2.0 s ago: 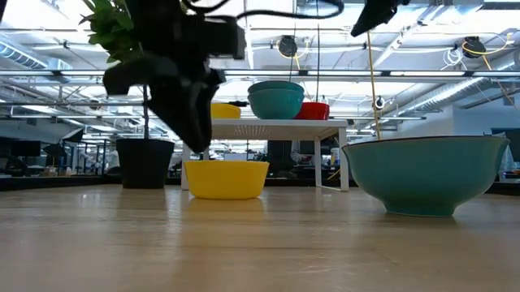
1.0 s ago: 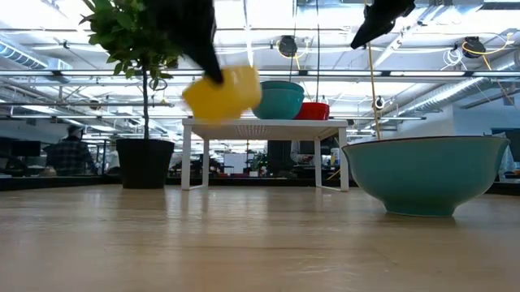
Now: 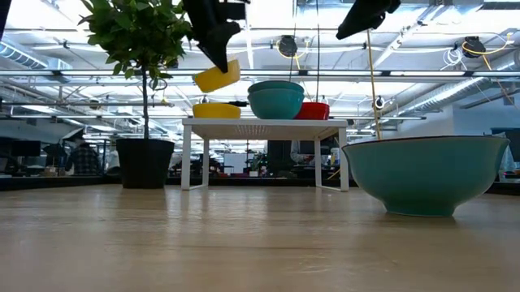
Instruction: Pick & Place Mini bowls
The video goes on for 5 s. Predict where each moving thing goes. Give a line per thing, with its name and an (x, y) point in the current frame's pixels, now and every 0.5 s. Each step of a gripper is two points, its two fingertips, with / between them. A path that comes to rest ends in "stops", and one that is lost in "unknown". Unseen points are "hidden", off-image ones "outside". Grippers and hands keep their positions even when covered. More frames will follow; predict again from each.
small yellow bowl: (218, 76) (218, 88) (218, 100) (217, 108) stops
teal ceramic bowl: (424, 174) (424, 174) (424, 174) (424, 174) (424, 174) (424, 174) (424, 174) (417, 161) (382, 93) (340, 38) (289, 50)
robot's left gripper: (227, 71)/(227, 71) (227, 93)/(227, 93) (230, 97)/(232, 98) (227, 88)/(233, 91) (246, 59)/(254, 55) (250, 33)/(261, 20) (245, 14)/outside (239, 3)/outside (223, 4)/outside (213, 6)/outside (214, 14)/outside
robot's right gripper: (340, 32)/(339, 37) (339, 37)/(338, 41) (339, 37)/(338, 41) (339, 37)/(338, 41) (378, 37)/(371, 46) (399, 86)/(387, 96) (385, 113)/(371, 129) (391, 165)/(377, 171) (391, 144)/(391, 145) (326, 50)/(326, 51) (297, 57)/(297, 58)

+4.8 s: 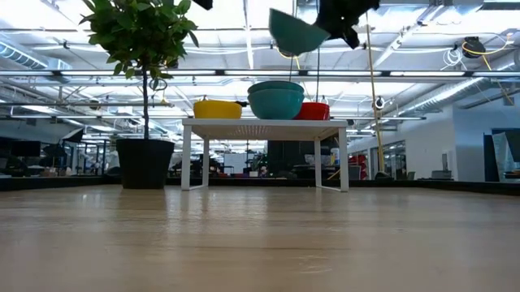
teal ceramic bowl: (297, 33) (278, 76) (277, 82) (279, 85) (278, 89) (276, 94) stops
robot's left gripper: (214, 9)/outside (208, 24)/(216, 8) (207, 33)/(215, 20) stops
robot's right gripper: (305, 41)/(306, 41) (289, 79)/(290, 79) (289, 83)/(290, 84) (291, 85)/(291, 86) (290, 90)/(290, 91) (280, 71)/(285, 77) (317, 29)/(318, 39) (455, 22)/(432, 40) outside outside outside

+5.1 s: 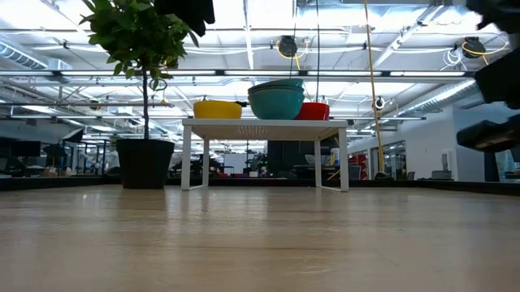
small yellow bowl: hidden (413, 155) (256, 152) (255, 168) (255, 180) (255, 180) (255, 180) (250, 179) (239, 175) (251, 135) (247, 66)
robot's left gripper: (207, 36)/(214, 23) (202, 36)/(209, 22) (202, 36)/(209, 22) (202, 36)/(209, 22) (202, 36)/(208, 22) (229, 62)/(223, 55) (246, 133)/(235, 137) (238, 175)/(226, 181) (227, 176)/(227, 176) (240, 147)/(240, 147) (254, 57)/(254, 57)
robot's right gripper: outside (375, 162)/(375, 162) (271, 159)/(272, 159) (263, 158)/(266, 160) (263, 119)/(271, 128) (351, 38)/(351, 49) outside/(394, 8) (402, 8)/(396, 25) (398, 24)/(391, 41) (397, 46)/(391, 62) (398, 61)/(393, 77)

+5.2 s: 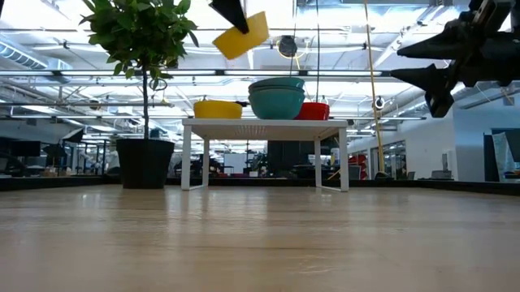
small yellow bowl: (241, 36) (221, 62) (220, 82) (220, 93) (218, 95) (218, 96) (218, 98) (218, 106) stops
robot's left gripper: (250, 31)/(250, 31) (231, 61)/(231, 61) (227, 77)/(227, 77) (227, 90)/(227, 91) (226, 92)/(226, 92) (225, 95)/(226, 95) (225, 95)/(225, 95) (226, 83)/(230, 85) outside outside outside

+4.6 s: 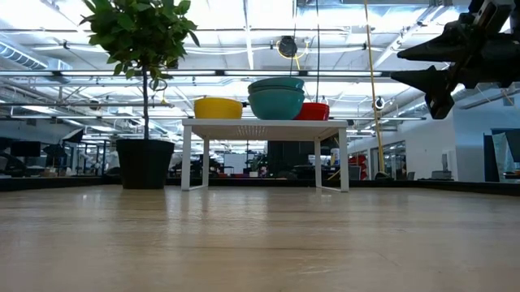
robot's left gripper: outside outside outside (129, 26)/outside (127, 55)/(118, 30) stops
robot's right gripper: (398, 66)/(393, 82) (398, 66)/(393, 82) (399, 82)/(395, 97) stops

